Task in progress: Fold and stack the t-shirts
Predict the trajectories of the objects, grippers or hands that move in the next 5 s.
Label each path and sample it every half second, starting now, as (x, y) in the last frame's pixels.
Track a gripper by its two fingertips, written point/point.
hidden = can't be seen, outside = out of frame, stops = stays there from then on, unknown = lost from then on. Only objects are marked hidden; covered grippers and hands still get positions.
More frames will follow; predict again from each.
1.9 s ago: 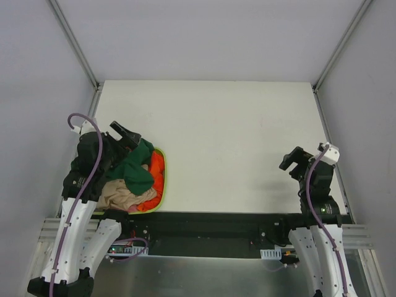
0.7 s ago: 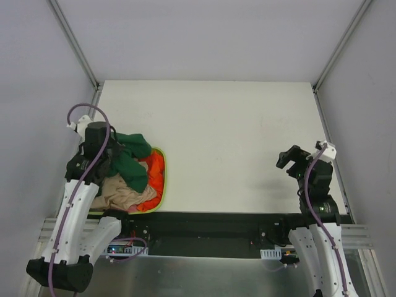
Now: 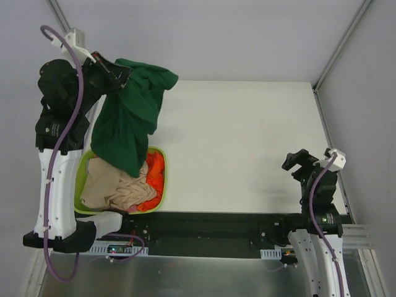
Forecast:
dark green t-shirt: (129, 113) (225, 89) (230, 150) (230, 150) (230, 150) (230, 150) (232, 149) (232, 148) (241, 148) (235, 143) (222, 148)
orange t-shirt: (150, 178) (153, 175) (153, 174) (153, 174) (153, 174) (153, 174) (153, 174) (153, 173) (156, 165) (148, 158) (151, 156)
robot's left gripper: (131, 68)/(131, 68) (217, 56)/(217, 56) (183, 113)/(203, 113) (191, 150)/(210, 150) (185, 175)/(202, 176) (195, 170)/(196, 170) (193, 158)/(193, 158) (192, 158)/(192, 158) (200, 130)/(200, 130) (175, 93)/(175, 93) (177, 101)/(178, 101)
robot's right gripper: (290, 154)/(310, 165) (293, 154)/(313, 165) (287, 154)/(307, 164) (255, 164)/(274, 167) (251, 166)/(269, 169) (249, 168)/(268, 169) (244, 162)/(258, 160) (257, 158)/(257, 158) (282, 133)/(282, 133) (320, 111)/(320, 111) (300, 112)/(300, 112)

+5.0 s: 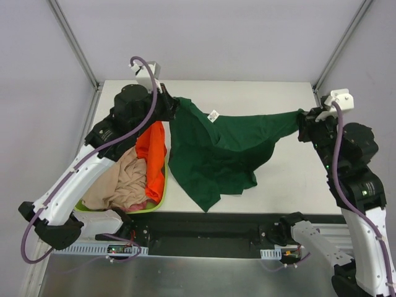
dark green t-shirt: (222, 148) (230, 102) (235, 128) (239, 142) (239, 145) (239, 145) (239, 145) (239, 145) (240, 146) (242, 146) (248, 141)
orange t-shirt: (152, 156) (150, 141) (153, 155) (153, 161) (152, 161) (139, 159) (133, 155) stops
lime green laundry basket: (119, 181) (119, 181) (119, 181) (119, 181) (119, 181) (108, 180) (103, 182) stops
beige t-shirt: (116, 180) (116, 180) (116, 180) (116, 180) (116, 180) (105, 179) (99, 179) stops
pink t-shirt: (123, 178) (123, 178) (123, 178) (123, 178) (123, 178) (111, 177) (105, 178) stops
robot's left gripper: (178, 101)/(178, 101) (174, 71)/(174, 71) (164, 99)/(185, 98) (142, 112)/(164, 109) (149, 163)/(156, 161) (132, 171)/(132, 171) (117, 156)/(126, 148) (146, 142)/(167, 133) (187, 166)/(207, 167) (204, 175)/(207, 175) (208, 138)/(208, 138)
robot's right gripper: (299, 111)/(299, 111) (301, 25)/(301, 25) (300, 80)/(300, 80) (287, 113)/(287, 113) (281, 128)/(281, 128) (284, 129)/(284, 129) (284, 130)/(284, 130) (287, 136)/(287, 136) (290, 142)/(290, 142) (290, 146)/(290, 146) (306, 125)/(306, 125)

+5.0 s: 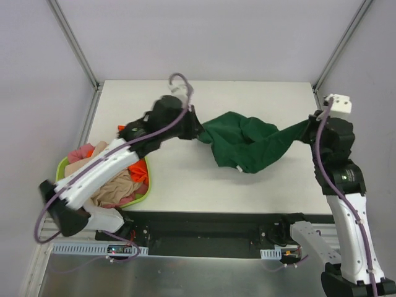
dark green t-shirt: (249, 140) (232, 145) (230, 131) (232, 116) (228, 123) (223, 137) (223, 137) (223, 147) (225, 141) stops
robot's left gripper: (204, 129)/(204, 129) (165, 88)/(165, 88) (174, 39)/(174, 39) (161, 41)/(161, 41) (165, 150)/(184, 147) (180, 146)/(199, 143) (180, 160)/(199, 155) (202, 195)/(220, 196) (243, 187)/(260, 187) (209, 129)/(227, 128) (192, 116)/(207, 110)
robot's right gripper: (310, 122)/(310, 122) (358, 113)/(358, 113) (327, 55)/(327, 55) (335, 57)/(335, 57) (302, 144)/(316, 146) (268, 140)/(290, 144) (239, 158)/(257, 162) (256, 157)/(275, 164) (253, 127)/(270, 132) (264, 136)/(284, 141) (220, 165)/(239, 166)

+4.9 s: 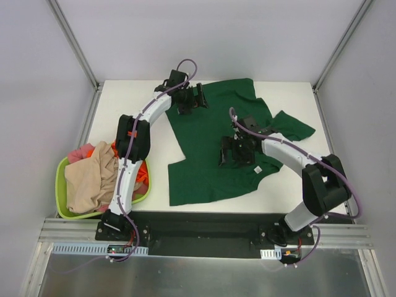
dark green t-shirt: (226, 140) (231, 145) (238, 145) (238, 145) (238, 145) (241, 137) stops
robot's left gripper: (194, 112)/(209, 107) (185, 129)/(201, 122) (197, 167)/(215, 161) (191, 150)/(210, 145) (178, 140)/(195, 133) (180, 125)/(196, 117) (175, 135)/(193, 129) (162, 169)/(179, 164) (166, 174)/(175, 172) (170, 174)/(170, 174) (170, 174)/(170, 174)
robot's right gripper: (220, 164)/(239, 165) (247, 158)/(265, 165) (268, 128)/(285, 136) (273, 143)/(291, 151) (268, 158)/(285, 167) (273, 144)/(290, 152) (281, 139)/(300, 149) (280, 162)/(297, 176) (280, 163)/(298, 176) (280, 164)/(298, 177) (278, 184)/(293, 199)

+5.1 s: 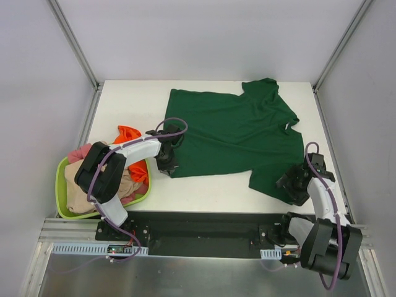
dark green t-shirt: (241, 137) (241, 137) (241, 139) (241, 146) (241, 148) (240, 142) (238, 136) (238, 133) stops
robot's left gripper: (170, 174)/(170, 174) (170, 174)/(170, 174) (170, 176)/(171, 176) (171, 182)/(171, 182) (170, 179)/(170, 179) (168, 161)/(168, 161) (168, 154)/(168, 154) (167, 150)/(167, 150) (165, 147)/(168, 145) (160, 141)/(179, 132) (170, 151)/(189, 144)
robot's right gripper: (277, 188)/(289, 200) (281, 189)/(283, 191) (284, 187)/(284, 187) (286, 200)/(286, 200) (286, 197)/(286, 197) (288, 174)/(288, 174) (290, 149)/(290, 150) (288, 133)/(288, 134) (281, 124)/(281, 124) (267, 120)/(284, 129) (257, 137)/(274, 147)

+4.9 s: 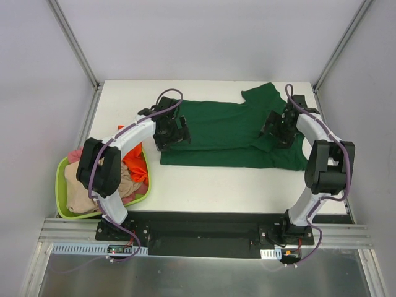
dark green t-shirt: (238, 131) (237, 131) (235, 128) (234, 128) (234, 126) (234, 126) (234, 126) (236, 134) (238, 152) (240, 167) (240, 170)
robot's left gripper: (170, 150)/(189, 143) (170, 152)/(189, 145) (167, 151)/(187, 144) (170, 150)/(189, 143) (170, 152)/(189, 146) (170, 152)/(189, 146) (176, 145)/(194, 139) (173, 150)/(191, 144) (173, 172)/(192, 167) (169, 190)/(189, 186) (171, 179)/(192, 175)
robot's right gripper: (259, 137)/(275, 146) (252, 136)/(267, 146) (240, 103)/(253, 114) (252, 129)/(268, 138) (240, 115)/(255, 123) (237, 107)/(253, 114) (265, 135)/(281, 146) (273, 138)/(286, 150) (280, 163)/(291, 179) (283, 178)/(295, 195) (290, 173)/(304, 190)

